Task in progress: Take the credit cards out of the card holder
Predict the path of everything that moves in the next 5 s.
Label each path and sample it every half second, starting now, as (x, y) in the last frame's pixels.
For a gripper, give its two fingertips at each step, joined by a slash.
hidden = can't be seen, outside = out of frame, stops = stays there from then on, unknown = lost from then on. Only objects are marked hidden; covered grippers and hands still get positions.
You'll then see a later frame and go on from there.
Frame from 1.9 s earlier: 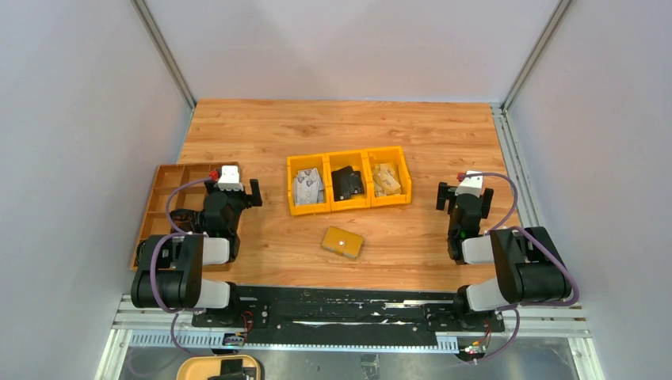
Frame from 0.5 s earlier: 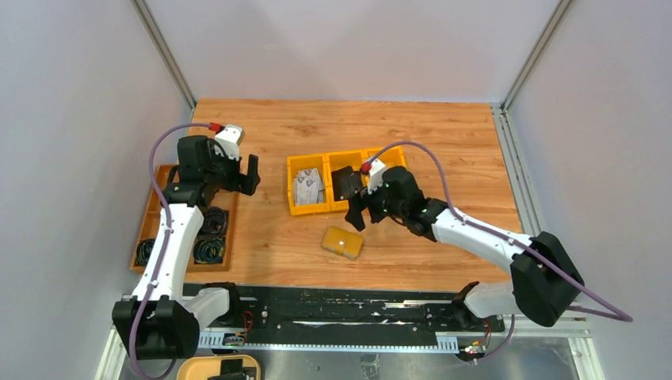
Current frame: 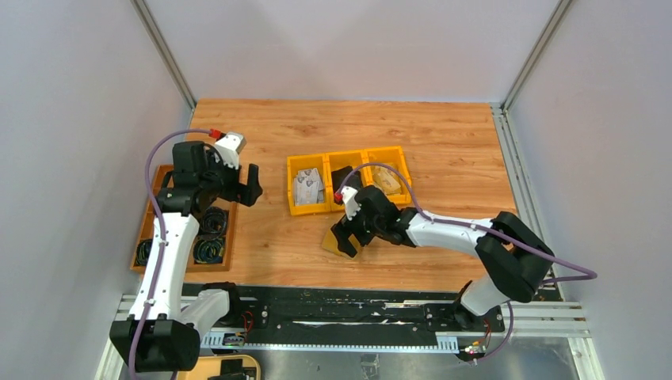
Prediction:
yellow card holder: (342, 242) (342, 242) hidden (300, 208) (290, 206) (284, 202) (273, 196) (266, 185) (265, 182) (263, 179) (263, 176)
robot's left gripper: (234, 179)/(262, 189) (237, 180)/(264, 191) (239, 177)/(266, 189) (250, 178)/(274, 186) (267, 193)/(284, 196) (274, 200)/(280, 200) (264, 195)/(269, 195) (255, 186)/(261, 185) (257, 185)/(263, 185) (253, 181)/(259, 180) (255, 179)/(260, 178)
robot's right gripper: (339, 249)/(356, 228) (337, 260)/(352, 237) (337, 256)/(347, 240) (309, 226)/(321, 208) (290, 223)/(302, 202) (281, 219)/(292, 199) (274, 213)/(294, 189) (262, 200)/(277, 191) (261, 201)/(272, 199) (258, 192)/(265, 194) (264, 186)/(268, 188)

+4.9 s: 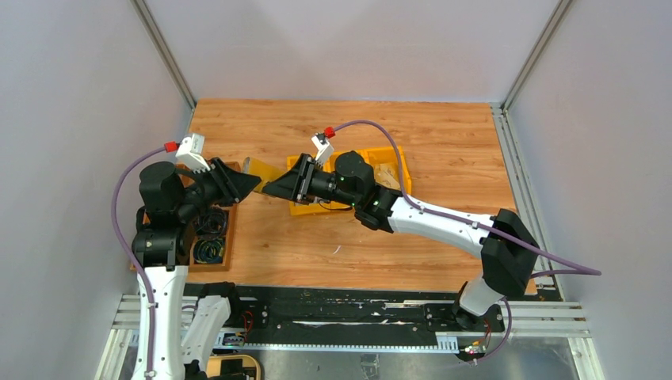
yellow card holder: (262, 176) (264, 175) (269, 188) (275, 194) (275, 193) (272, 190) (271, 189) (271, 190) (275, 191) (284, 202) (286, 213)
robot's left gripper: (255, 179)/(260, 178) (255, 177)/(260, 177) (258, 188)/(263, 187) (264, 193)/(268, 193) (264, 192)/(269, 192) (263, 191)/(267, 191) (259, 186)/(264, 186) (260, 190)/(265, 189) (263, 191)/(267, 190) (272, 198)/(276, 200) (275, 208)/(278, 212)
robot's right gripper: (263, 187)/(268, 189) (266, 187)/(266, 187) (260, 198)/(260, 198) (272, 187)/(283, 182) (274, 207)/(284, 202) (269, 201)/(275, 199) (269, 195)/(269, 195) (261, 212)/(261, 212) (279, 211)/(295, 186) (292, 202)/(306, 176) (286, 220)/(287, 214)

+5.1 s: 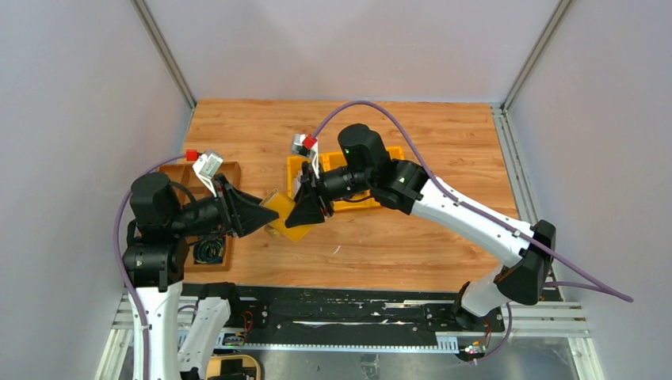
yellow card holder: (287, 216) (281, 206) (289, 201) (289, 203) (289, 204) (288, 205) (288, 206) (290, 209) (290, 212) (283, 211) (272, 211)
robot's left gripper: (272, 207)/(278, 213) (272, 211)/(281, 219) (270, 217)/(275, 223) (263, 202)/(279, 217) (270, 211)/(278, 218) (267, 217)/(268, 218) (262, 214)/(272, 224) (273, 221)/(274, 223) (276, 228)/(277, 231) (275, 226)/(275, 226) (254, 210)/(254, 210)
robot's right gripper: (285, 222)/(286, 215) (282, 211)/(285, 205) (289, 207)/(290, 202) (290, 210)/(290, 205) (289, 209)/(288, 204) (290, 212)/(289, 207) (290, 213)/(288, 208) (291, 218)/(289, 213) (292, 221)/(289, 216) (295, 222)/(288, 212) (300, 203)/(307, 187)

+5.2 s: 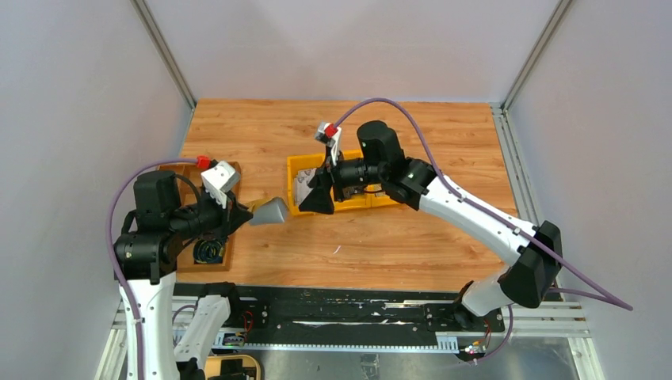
yellow card holder: (267, 211) (276, 214) (278, 217) (276, 221) (274, 227) (273, 240) (272, 253) (273, 260) (279, 254) (286, 244) (285, 244)
robot's left gripper: (254, 214)/(254, 214) (259, 216)/(259, 216) (261, 221)/(261, 221) (262, 223)/(262, 223) (264, 226)/(264, 226) (268, 230)/(268, 230) (272, 234)/(272, 234) (260, 208)/(273, 241) (246, 200)/(268, 234) (252, 212)/(272, 245) (266, 224)/(275, 243)
robot's right gripper: (299, 208)/(307, 187) (303, 228)/(307, 199) (294, 223)/(299, 191) (287, 217)/(293, 183) (283, 229)/(284, 194) (271, 244)/(265, 209) (272, 250)/(258, 222) (274, 253)/(274, 253) (280, 245)/(280, 245) (288, 236)/(288, 236) (285, 238)/(285, 238)

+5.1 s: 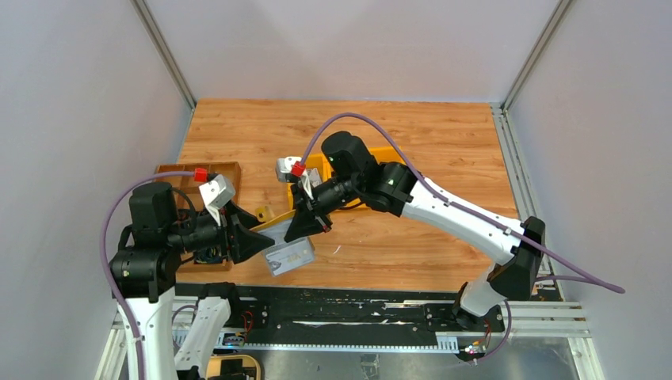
robot's left gripper: (267, 225)/(275, 241) (272, 233)/(272, 233) (268, 229)/(268, 229) (269, 218)/(280, 231) (277, 229)/(278, 229) (273, 225)/(274, 225) (274, 225)/(274, 225) (271, 218)/(271, 218) (271, 214)/(283, 225) (281, 234)/(283, 238) (282, 238)/(282, 239)
robot's right gripper: (284, 239)/(284, 239) (280, 246)/(277, 235) (283, 236)/(281, 233) (283, 234)/(283, 234) (285, 242)/(283, 233) (290, 250)/(288, 240) (288, 239)/(287, 235) (291, 242)/(289, 238) (297, 241)/(296, 236) (305, 247)/(304, 241) (305, 247)/(303, 241)

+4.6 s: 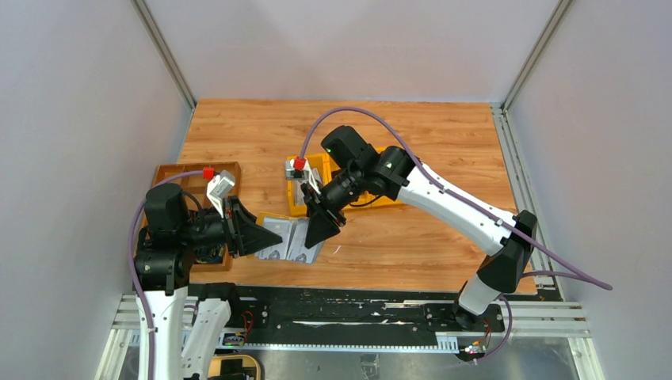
yellow card holder: (289, 239) (285, 232) (279, 221) (275, 209) (276, 207) (278, 207) (277, 207) (275, 209) (277, 210) (274, 206) (271, 203)
robot's left gripper: (281, 235)/(282, 238) (281, 237)/(281, 237) (275, 219)/(276, 220) (270, 207)/(270, 207) (268, 205)/(268, 205) (270, 205)/(270, 205) (275, 206)/(275, 206) (276, 206)/(277, 207) (276, 206)/(277, 208) (272, 203)/(273, 203) (268, 198)/(269, 199)
robot's right gripper: (305, 246)/(304, 240) (305, 246)/(303, 240) (305, 216)/(309, 194) (289, 218)/(291, 201) (300, 213)/(305, 197) (284, 210)/(287, 204) (278, 217)/(279, 213) (276, 216)/(276, 215) (277, 216)/(277, 216) (276, 211)/(276, 209) (269, 204)/(269, 204)

